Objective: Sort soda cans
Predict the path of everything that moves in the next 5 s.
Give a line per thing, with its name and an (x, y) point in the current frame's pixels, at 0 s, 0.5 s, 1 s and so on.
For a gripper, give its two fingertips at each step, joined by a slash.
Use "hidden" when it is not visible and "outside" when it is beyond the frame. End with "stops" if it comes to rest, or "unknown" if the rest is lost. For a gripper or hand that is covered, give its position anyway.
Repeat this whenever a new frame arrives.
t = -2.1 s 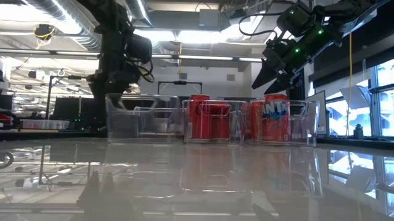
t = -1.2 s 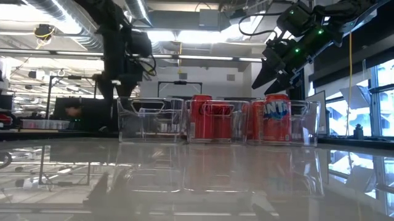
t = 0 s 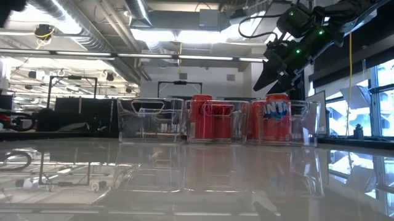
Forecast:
white and yellow can: hidden hidden hidden hidden hidden hidden (38, 46) (129, 46) (163, 47) (168, 55) (165, 66)
robot's left gripper: (3, 27)/outside outside outside outside outside outside (44, 45)/(42, 30) (133, 50)/(136, 38) (165, 48)/(169, 36) (165, 48)/(167, 39) (161, 62)/(165, 56)
robot's right gripper: (255, 89)/(267, 96) (255, 89)/(267, 96) (255, 89)/(267, 96) (255, 89)/(267, 96) (255, 89)/(267, 96) (255, 89)/(267, 96) (246, 75)/(255, 87) (234, 26)/(232, 41) (201, 38)/(201, 39) (184, 49)/(184, 49) (179, 67)/(179, 67)

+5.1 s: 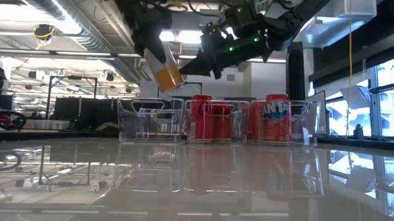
white and yellow can: (164, 68) (158, 83) (151, 97) (147, 108) (150, 115) (152, 121) stops
robot's left gripper: (162, 67)/(166, 61) (160, 74)/(168, 73) (146, 90)/(155, 90) (147, 103)/(154, 104) (147, 113)/(154, 115) (146, 109)/(153, 113) (151, 85)/(158, 87) (144, 52)/(151, 47) (103, 16)/outside outside outside
robot's right gripper: (179, 70)/(180, 70) (194, 83)/(194, 83) (197, 85)/(197, 85) (197, 86)/(197, 86) (197, 88)/(197, 88) (198, 90)/(198, 90) (198, 90)/(199, 90) (200, 94)/(200, 94) (188, 84)/(188, 84) stops

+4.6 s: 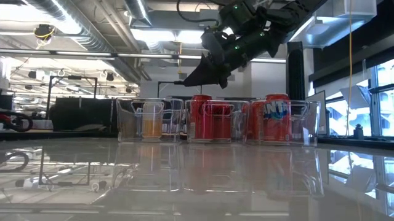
white and pink can: hidden hidden hidden hidden hidden (57, 39) (127, 34) (143, 33) (151, 39) (160, 68) (172, 101)
robot's left gripper: outside outside outside outside outside (63, 40)/(60, 24) (131, 34)/(131, 17) (153, 19)/(156, 3) (158, 26)/(165, 16) (165, 57)/(175, 53) (176, 92)/(185, 90)
robot's right gripper: (186, 83)/(186, 84) (186, 84)/(186, 84) (186, 83)/(186, 83) (186, 83)/(186, 83) (185, 81)/(185, 81) (174, 51)/(174, 51) (169, 40)/(169, 41) (167, 52)/(167, 52) (179, 57)/(179, 57) (195, 68)/(195, 68) (191, 86)/(191, 86)

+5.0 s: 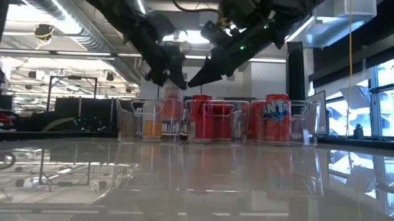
white and pink can: (172, 100) (172, 120) stops
robot's left gripper: (176, 90)/(185, 87) (176, 110)/(187, 110) (171, 103)/(183, 103) (170, 64)/(182, 62) (165, 54)/(174, 49) (164, 52)/(173, 48) (165, 50)/(173, 46) stops
robot's right gripper: (191, 85)/(191, 85) (192, 90)/(192, 90) (191, 90)/(191, 90) (192, 90)/(192, 90) (221, 63)/(222, 63) (335, 47)/(325, 59) outside/(393, 54) outside outside outside outside

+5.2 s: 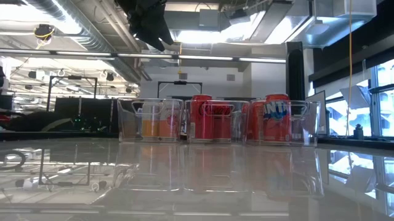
white and pink can: hidden hidden (314, 72) (247, 52) (204, 37) (200, 32) (198, 36) (183, 58) (174, 86) (170, 99) (168, 108)
robot's left gripper: (164, 50)/(172, 44) (164, 50)/(172, 44) (164, 46)/(169, 38) (171, 45)/(175, 35) (175, 37)/(176, 32) (170, 49)/(170, 48) (171, 46)/(171, 46) (145, 23)/(145, 23) stops
robot's right gripper: outside outside outside (242, 34)/(246, 51) (221, 33)/(226, 49) (204, 15)/(210, 30) (190, 7)/(198, 19) (178, 37)/(187, 44) (168, 58)/(178, 64) (165, 86)/(174, 91) (162, 90)/(173, 95)

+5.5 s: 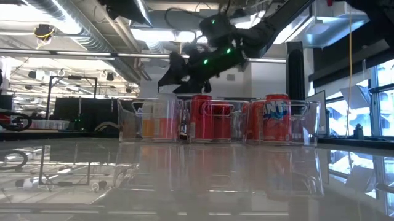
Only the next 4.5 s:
robot's right gripper: (161, 84)/(176, 92) (216, 39)/(223, 52) (289, 26)/(288, 49) (332, 30)/(325, 61) outside outside outside outside outside outside

